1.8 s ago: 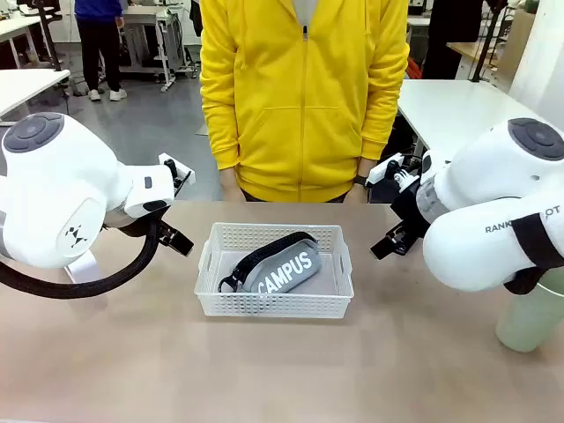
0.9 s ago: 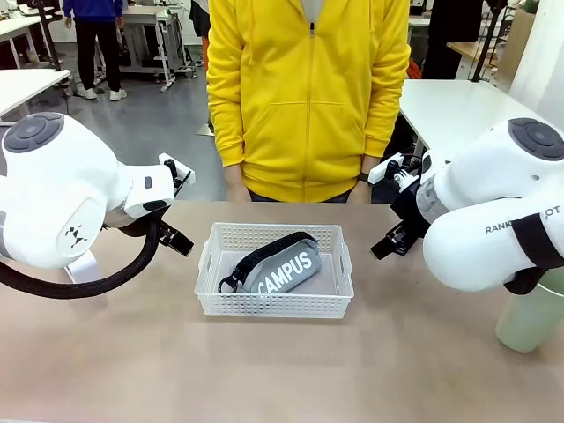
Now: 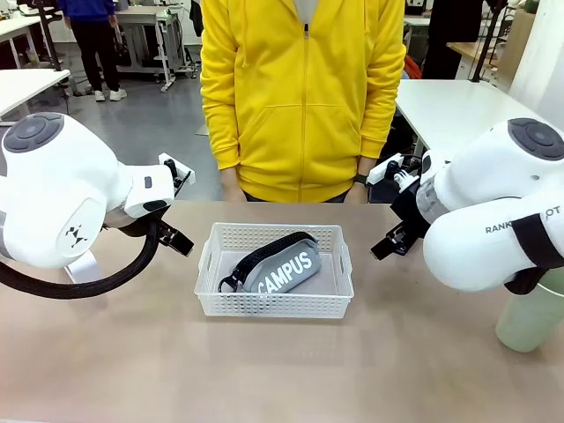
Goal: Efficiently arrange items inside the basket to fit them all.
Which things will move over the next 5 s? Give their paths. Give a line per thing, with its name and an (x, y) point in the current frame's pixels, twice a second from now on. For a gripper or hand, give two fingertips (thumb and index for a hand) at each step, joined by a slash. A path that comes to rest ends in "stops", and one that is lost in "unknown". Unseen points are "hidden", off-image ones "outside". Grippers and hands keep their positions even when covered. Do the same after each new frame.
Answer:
grey CAMPUS pencil pouch: (276, 266) (276, 266) (276, 266) (276, 266) (293, 263) (319, 260) stops
hand on the left: (244, 208)/(239, 219) (243, 210)/(238, 221) (258, 186)/(256, 199) (265, 208)/(250, 224) (289, 253)/(261, 273) (326, 236)/(310, 259) (305, 205)/(290, 219) (268, 193)/(261, 202) (239, 207)/(234, 218) (222, 211)/(218, 223) (222, 211)/(218, 222)
hand on the right: (344, 207)/(347, 219) (343, 209)/(346, 221) (323, 182)/(327, 195) (302, 192)/(306, 208) (298, 218)/(306, 237) (315, 199)/(330, 216) (335, 195)/(344, 207) (352, 199)/(356, 209) (343, 204)/(346, 217) (332, 205)/(336, 218) (332, 206)/(336, 219)
robot's left gripper: (186, 252)/(156, 233) (209, 240)/(180, 230) (130, 153)/(122, 179) outside outside outside outside outside (45, 154)/(15, 192) (75, 208)/(27, 225) (87, 228)/(43, 232)
robot's right gripper: (404, 232)/(375, 253) (411, 241)/(382, 258) (472, 199)/(463, 184) outside outside outside stops

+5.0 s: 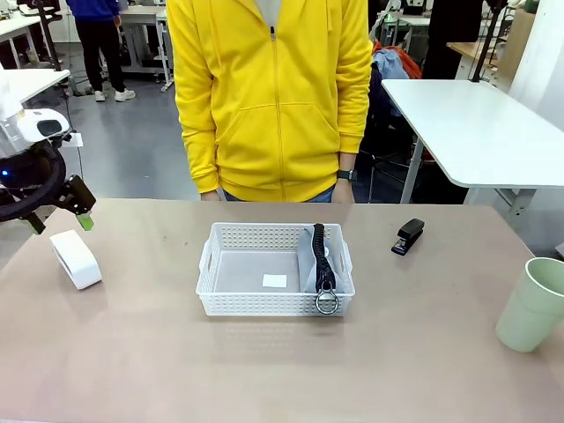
white power strip: (76, 259) (76, 259) (76, 259) (76, 259) (76, 259) (76, 259) (75, 260) (75, 260) (76, 259) (71, 253) (44, 244)
hand on the left: (222, 211)/(218, 222) (239, 211)/(234, 223) (254, 210)/(248, 221) (233, 213)/(228, 225) (230, 214)/(224, 225) (231, 213)/(225, 225) (233, 214)/(228, 225) stops
hand on the right: (332, 206)/(336, 219) (346, 208)/(350, 220) (361, 211)/(364, 223) (341, 212)/(345, 224) (339, 211)/(342, 223) (340, 210)/(344, 222) (343, 210)/(346, 222) stops
robot's left gripper: (87, 228)/(43, 232) (85, 223)/(42, 228) (84, 229)/(33, 247) (87, 224)/(39, 244) (86, 239)/(41, 262) (104, 261)/(63, 284) (105, 261)/(65, 285) (98, 265)/(63, 285) (93, 270)/(71, 282) (91, 266)/(67, 278) (62, 232)/(32, 243)

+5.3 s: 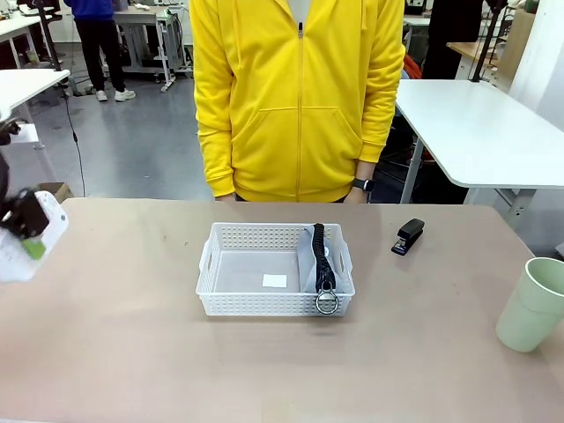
white power strip: (25, 238) (28, 232) (104, 232) (198, 234) (255, 238) (257, 245) (260, 253) (257, 266) stops
robot's left gripper: (40, 254)/(10, 257) (35, 249)/(13, 245) (65, 242)/(44, 232) (222, 231)/(209, 217) (256, 259)/(244, 246) (256, 261)/(244, 249) (261, 271)/(250, 259) (257, 283)/(245, 271) (258, 292)/(241, 274) (262, 289)/(241, 267) (266, 248)/(243, 226)

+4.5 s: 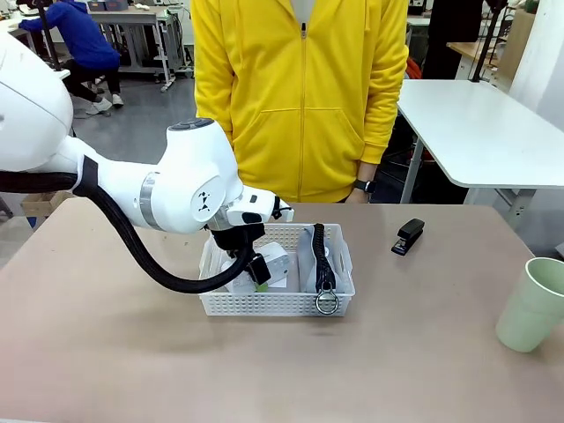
white power strip: (256, 269) (256, 269) (256, 269) (256, 271) (256, 276) (254, 290) stops
hand on the left: outside outside (239, 201)/(233, 211) (242, 200)/(230, 213) (242, 239)/(218, 266) (244, 257)/(215, 287) (248, 172)/(241, 182) (224, 210)/(219, 220) (214, 212)/(209, 223) (207, 212)/(202, 224) (208, 212)/(203, 223)
hand on the right: (346, 211)/(350, 223) (340, 205)/(344, 217) (334, 200)/(339, 212) (306, 186)/(307, 201) (290, 228)/(295, 260) (291, 253)/(293, 289) (287, 162)/(288, 172) (320, 206)/(323, 219) (317, 205)/(320, 218) stops
robot's left gripper: (262, 289)/(241, 267) (266, 248)/(243, 226) (212, 223)/(201, 210) (30, 268)/(64, 275) (11, 239)/(47, 251) (19, 237)/(54, 248) stops
robot's right gripper: outside outside outside outside outside outside outside outside outside (507, 168)/(479, 162) (471, 213)/(433, 213)

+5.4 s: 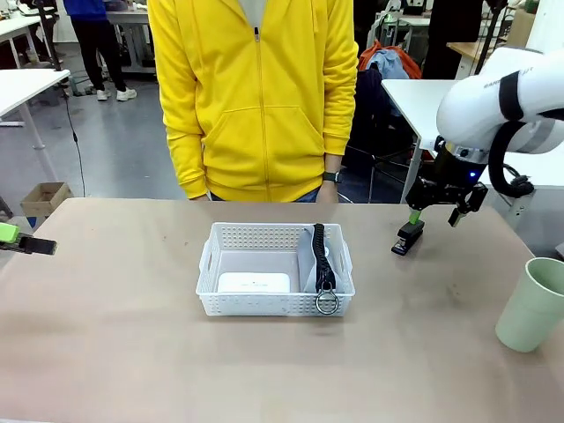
black stapler: (408, 237) (408, 237) (408, 237) (408, 237) (408, 237) (408, 237) (408, 237) (408, 237) (408, 237) (406, 236) (417, 217)
hand on the left: (211, 212)/(206, 224) (216, 214)/(211, 226) (230, 214)/(225, 226) stops
hand on the right: (316, 206)/(320, 219) (328, 208)/(331, 220) (337, 210)/(341, 222) stops
robot's right gripper: (453, 225)/(415, 221) (452, 228)/(414, 224) (449, 226)/(411, 222) (433, 230)/(398, 214) (427, 228)/(397, 210) (428, 228)/(398, 210) (426, 243)/(395, 226) (424, 246)/(398, 232) (419, 244)/(403, 235) (416, 241)/(404, 235) (418, 234)/(405, 228)

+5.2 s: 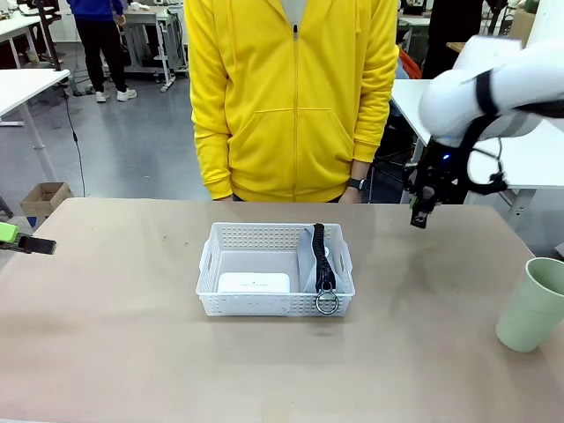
black stapler: (423, 208) (432, 214) (441, 220) (415, 196) (309, 193) (277, 212) (266, 233) (255, 254) (252, 261) stops
robot's right gripper: (427, 215)/(412, 210) (442, 212)/(428, 210) (445, 221)/(431, 219) (425, 193)/(410, 194) (308, 184)/(296, 192) (252, 210)/(246, 222) (254, 214)/(247, 226) (252, 249)/(245, 260) (253, 267)/(246, 277) (259, 256)/(244, 280) (260, 247)/(244, 273)

